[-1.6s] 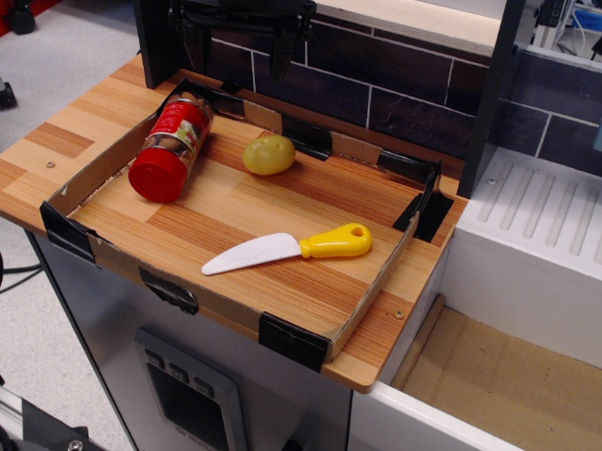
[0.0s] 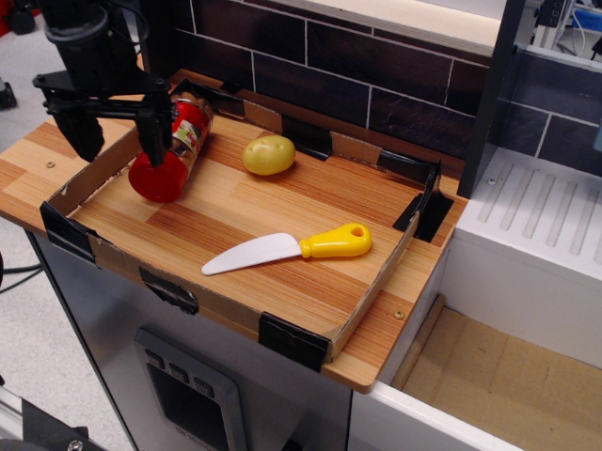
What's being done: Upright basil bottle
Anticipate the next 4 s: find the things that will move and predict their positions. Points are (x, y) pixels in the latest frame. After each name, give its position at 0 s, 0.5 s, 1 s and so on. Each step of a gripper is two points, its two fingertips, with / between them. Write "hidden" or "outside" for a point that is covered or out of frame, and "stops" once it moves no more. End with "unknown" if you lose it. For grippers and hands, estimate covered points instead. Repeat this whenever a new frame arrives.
basil bottle with red cap: (173, 146) (173, 146) (172, 146) (175, 146) (169, 138) (161, 128) (152, 114) (147, 101) (156, 109)
black robot gripper: (90, 160)/(157, 166) (112, 165)/(181, 172) (119, 180)/(188, 188) (122, 192)/(187, 202) (117, 171)/(183, 180) (109, 144)/(177, 151) (101, 113)/(171, 117) (100, 80)/(171, 82) (114, 67)/(189, 69)

